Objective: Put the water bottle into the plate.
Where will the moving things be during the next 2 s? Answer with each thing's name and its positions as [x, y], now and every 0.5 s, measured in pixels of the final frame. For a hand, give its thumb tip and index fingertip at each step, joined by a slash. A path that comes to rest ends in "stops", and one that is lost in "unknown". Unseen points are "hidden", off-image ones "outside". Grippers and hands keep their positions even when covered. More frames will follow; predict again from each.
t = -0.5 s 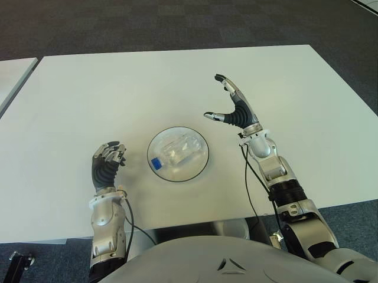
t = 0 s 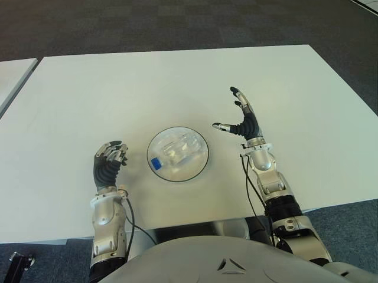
left robot hand: [125, 146]/[122, 142] [129, 145]/[125, 141] [133, 143]/[131, 139] [138, 143]/[135, 139] [142, 144]/[139, 140]
right robot hand: [213, 125]/[231, 88] [214, 130]/[236, 93] [217, 140]/[236, 110] [222, 141]/[239, 117] [228, 141]/[243, 124]

